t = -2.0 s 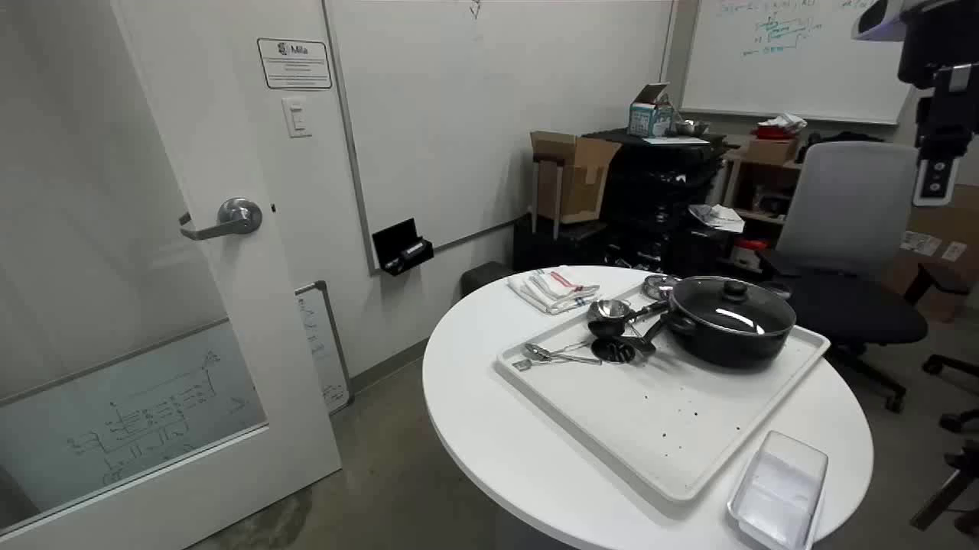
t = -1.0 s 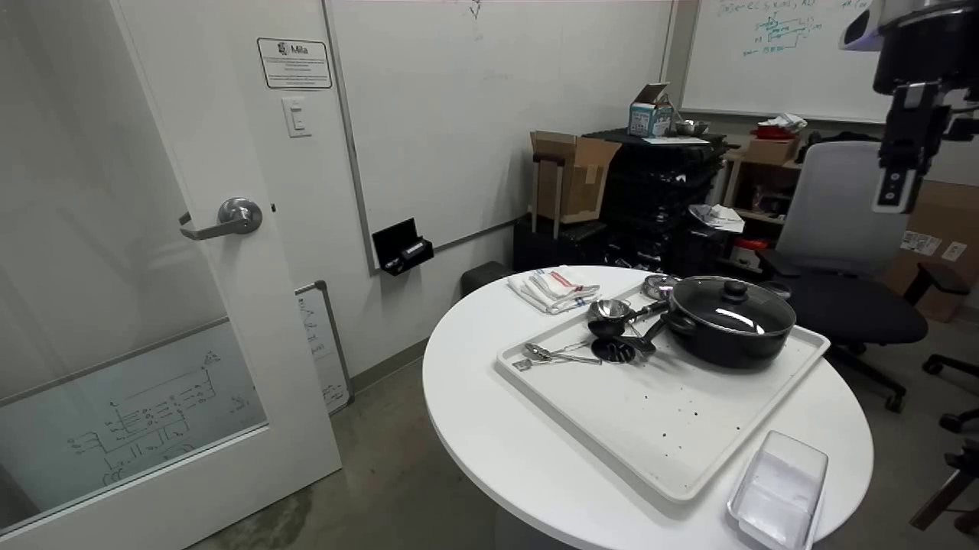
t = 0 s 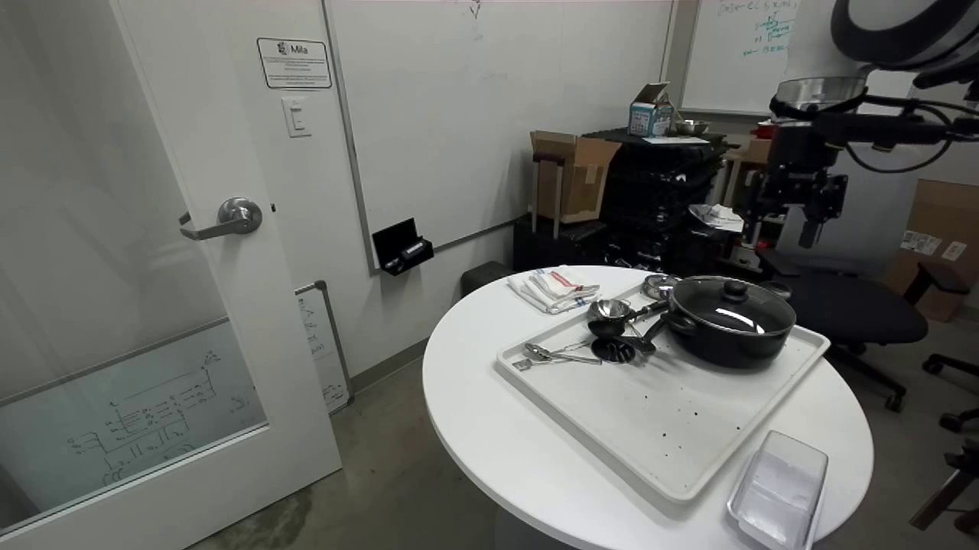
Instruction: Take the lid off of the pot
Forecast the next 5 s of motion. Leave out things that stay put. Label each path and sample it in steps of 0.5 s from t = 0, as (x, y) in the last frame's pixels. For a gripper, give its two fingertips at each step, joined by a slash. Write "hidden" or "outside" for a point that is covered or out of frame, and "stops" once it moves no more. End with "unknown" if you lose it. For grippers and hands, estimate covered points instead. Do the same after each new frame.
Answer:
glass lid with black knob: (733, 306) (733, 306) (733, 306) (733, 306) (733, 306) (733, 306) (731, 304) (727, 300) (722, 294) (711, 283) (700, 286)
gripper: (803, 248)/(750, 248) (775, 249)/(720, 244) (757, 265)/(708, 253) (760, 275)/(717, 262) (756, 279)/(718, 263) (748, 289)/(714, 271) (743, 294)/(714, 278) (738, 291)/(720, 281) (732, 285)/(714, 274) (726, 271)/(708, 259) (716, 274)/(694, 262)

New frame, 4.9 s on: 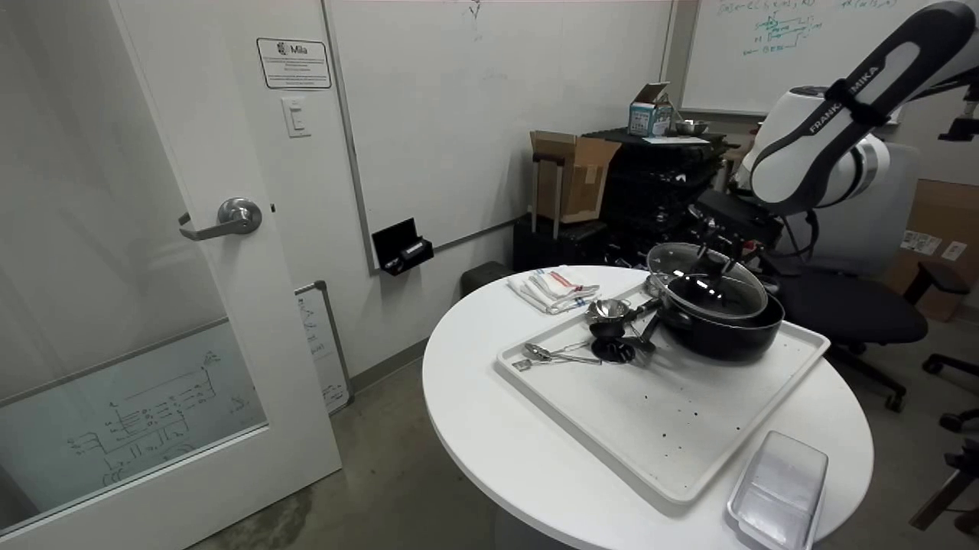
glass lid with black knob: (707, 281) (681, 300) (659, 324) (659, 350) (659, 376) (657, 393) (652, 405) (653, 409) (659, 405) stops
gripper: (722, 270)/(701, 258) (695, 285)/(671, 276) (673, 307)/(647, 301) (669, 338)/(642, 334) (674, 362)/(648, 359) (663, 377)/(638, 374) (658, 394)/(632, 391) (666, 389)/(640, 386) (671, 386)/(646, 382) (675, 384)/(650, 379) (681, 381)/(650, 377)

